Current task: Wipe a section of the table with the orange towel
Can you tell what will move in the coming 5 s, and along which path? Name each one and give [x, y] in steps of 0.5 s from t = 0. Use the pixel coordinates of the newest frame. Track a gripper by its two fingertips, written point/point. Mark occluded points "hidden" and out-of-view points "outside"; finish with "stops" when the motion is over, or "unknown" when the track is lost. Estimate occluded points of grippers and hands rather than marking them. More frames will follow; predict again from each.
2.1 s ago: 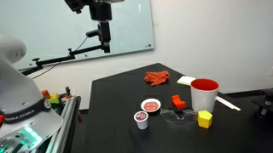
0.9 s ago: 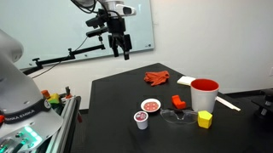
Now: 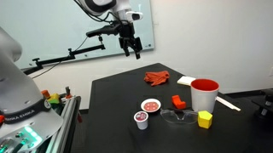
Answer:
gripper: [138, 59]/[128, 56] [148, 69]/[138, 66] [149, 73]/[139, 70] [157, 74]/[148, 71] [161, 73]/[151, 70] [162, 73]/[152, 70] [160, 74]/[149, 71] [162, 76]/[152, 74] [158, 77]/[155, 77] [156, 78]/[156, 78] [152, 78]/[152, 78]

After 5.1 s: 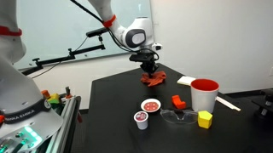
orange towel: [154, 78] [149, 81] [146, 82] [148, 83] [154, 84] [158, 85] [156, 84] [153, 83] [151, 83] [148, 82] [146, 82]
gripper: [151, 78]/[151, 78] [146, 81]/[146, 81] [142, 83]/[142, 83] [143, 83]/[143, 83] [150, 86]/[150, 86] [156, 87]/[155, 87] [148, 83]/[148, 83] [146, 83]/[146, 83] [153, 87]/[153, 87] [147, 85]/[147, 85] [142, 83]/[142, 83]

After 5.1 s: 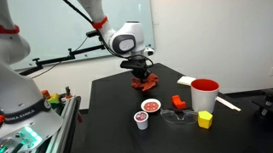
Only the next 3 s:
orange towel: [145, 82] [151, 85] stops
gripper: [143, 84]/[143, 84] [149, 87]/[148, 87] [149, 87]/[148, 87] [159, 55]/[150, 56] [161, 49]/[147, 50] [155, 51]/[143, 50] [152, 54]/[142, 52]

